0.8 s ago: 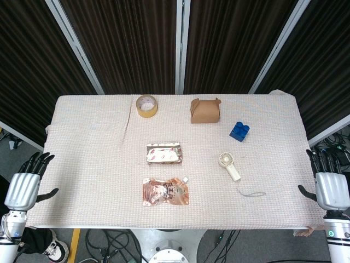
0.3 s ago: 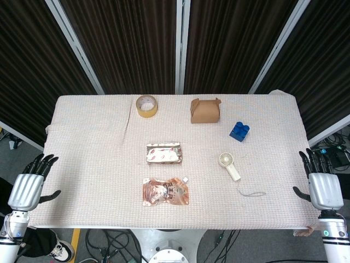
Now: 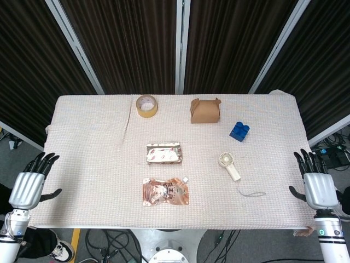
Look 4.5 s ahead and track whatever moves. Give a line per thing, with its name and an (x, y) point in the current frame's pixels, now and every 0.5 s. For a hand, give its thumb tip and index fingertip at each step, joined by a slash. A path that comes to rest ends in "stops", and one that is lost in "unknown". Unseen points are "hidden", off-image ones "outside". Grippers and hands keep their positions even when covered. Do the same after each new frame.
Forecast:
right robot hand: (290, 187)/(294, 152) (289, 190)/(283, 154) (261, 192)/(249, 161) (248, 193)/(236, 167) (244, 192)/(233, 166) (243, 192)/(231, 165) (243, 192)/(232, 165) (255, 186)/(245, 155) (270, 182)/(264, 147) (293, 185)/(299, 148)

